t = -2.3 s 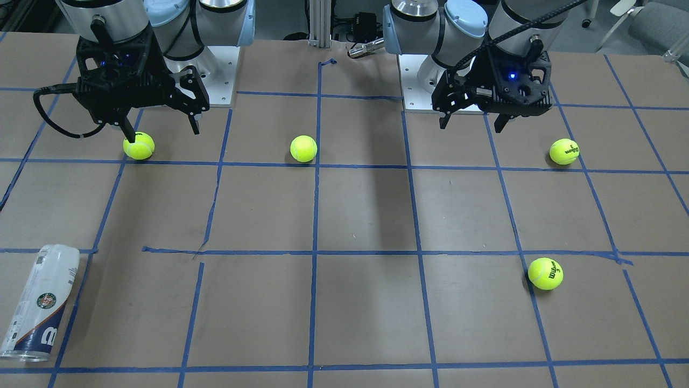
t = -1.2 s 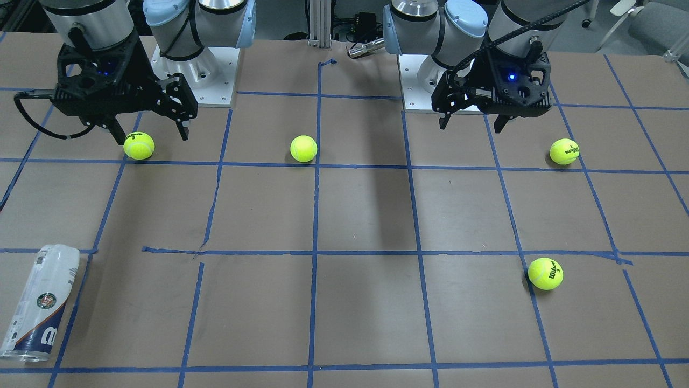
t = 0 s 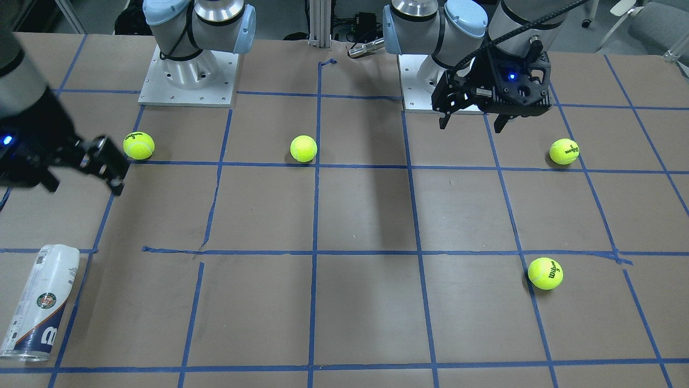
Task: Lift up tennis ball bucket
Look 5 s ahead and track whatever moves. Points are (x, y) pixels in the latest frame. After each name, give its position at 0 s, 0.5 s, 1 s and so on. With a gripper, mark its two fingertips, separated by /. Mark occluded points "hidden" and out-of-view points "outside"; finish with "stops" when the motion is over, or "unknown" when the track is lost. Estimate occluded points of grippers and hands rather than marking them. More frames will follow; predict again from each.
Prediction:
clear tennis ball can: (41, 302) (41, 302) (41, 302) (41, 302) (41, 302) (41, 302) (40, 299) (48, 296) (119, 282) (187, 268) (245, 257)
robot's left gripper: (494, 137)/(446, 132) (494, 138)/(446, 132) (494, 138)/(446, 132) (494, 138)/(445, 132) (494, 137)/(446, 132) (495, 137)/(447, 131) (499, 136)/(450, 131) (499, 136)/(451, 131) (501, 136)/(452, 132) (520, 143)/(472, 139) (592, 153)/(546, 150)
robot's right gripper: (109, 188)/(45, 181) (6, 287)/outside outside (12, 330)/outside (33, 336)/outside (41, 335)/outside (40, 332)/outside (37, 329)/outside (102, 320)/(56, 329) (220, 290)/(182, 312) (292, 259)/(267, 288)

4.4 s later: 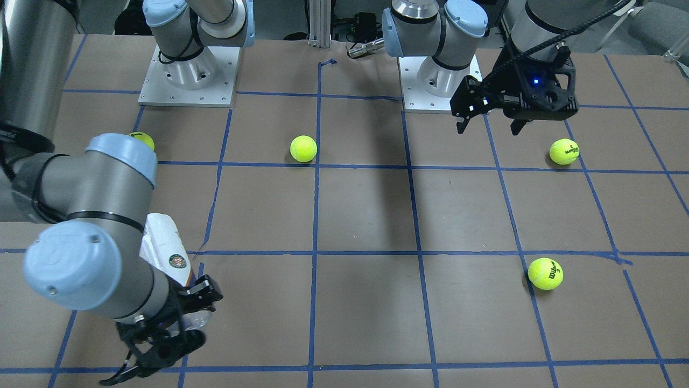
clear tennis ball can: (177, 271) (234, 259) (290, 249) (326, 249) (334, 250) (339, 251) (342, 250) stops
robot's left gripper: (512, 140)/(464, 137) (578, 153)/(532, 149) (617, 153)/(573, 152) (616, 153)/(574, 152) (616, 153)/(574, 152) (616, 153)/(573, 152) (614, 155)/(572, 154) (614, 155)/(572, 154) (612, 156)/(570, 155) (582, 171)/(546, 167) (524, 188)/(494, 180)
robot's right gripper: (201, 298)/(161, 318) (280, 263)/(252, 290) (337, 236)/(330, 269) (362, 220)/(368, 251) (367, 223)/(374, 253) (370, 224)/(376, 253) (374, 220)/(380, 251) (376, 216)/(382, 252) (359, 208)/(356, 248) (289, 169)/(255, 209) (195, 156)/(131, 181)

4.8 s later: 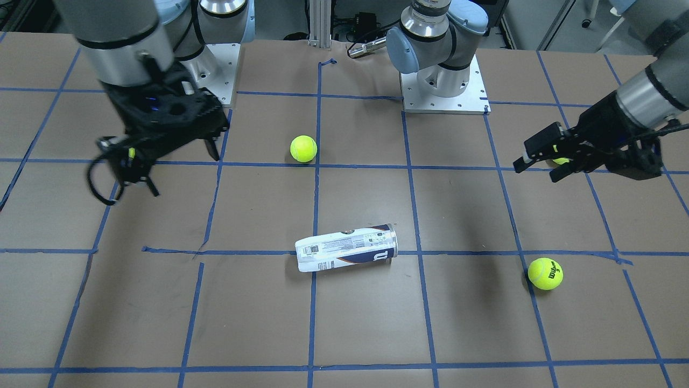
clear tennis ball can: (346, 248) (346, 248) (346, 248) (346, 248) (346, 248) (346, 248) (345, 248) (344, 251) (345, 258) (360, 262) (380, 265)
robot's left gripper: (543, 184)/(513, 177) (482, 197)/(456, 186) (432, 203)/(410, 191) (403, 211)/(382, 197) (394, 221)/(373, 209) (386, 225)/(366, 213) (377, 225)/(357, 212) (369, 224)/(358, 218) (366, 232)/(363, 231) (357, 247)/(356, 247) (363, 261)/(361, 262)
robot's right gripper: (216, 160)/(161, 192) (185, 156)/(117, 163) (175, 142)/(111, 135) (169, 137)/(106, 131) stops

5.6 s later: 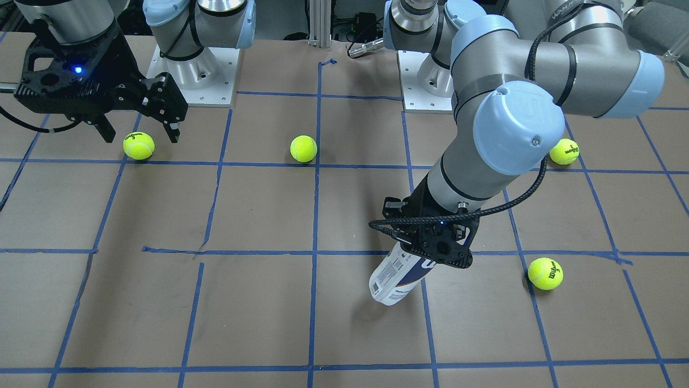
clear tennis ball can: (405, 268) (408, 273) (410, 277) (402, 282) (396, 285) stops
robot's left gripper: (401, 240)/(399, 239) (417, 238)/(414, 236) (405, 247)/(403, 245) (397, 256)/(395, 254) (390, 255)/(388, 253) (392, 260)/(379, 243) (395, 254)/(369, 223) (419, 221)/(368, 197) (488, 191)/(429, 186) (530, 178)/(477, 180) (527, 159)/(477, 159)

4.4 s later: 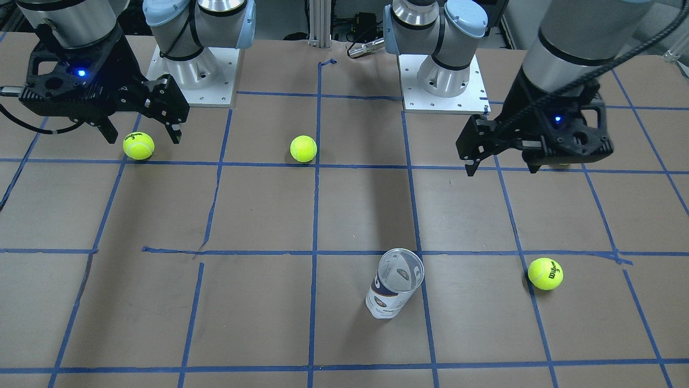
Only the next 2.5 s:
robot's left gripper: (525, 182)/(471, 183) (528, 162)/(478, 162) (532, 157)/(485, 156) (531, 152)/(485, 152) (518, 149)/(471, 147) (515, 146)/(466, 143)

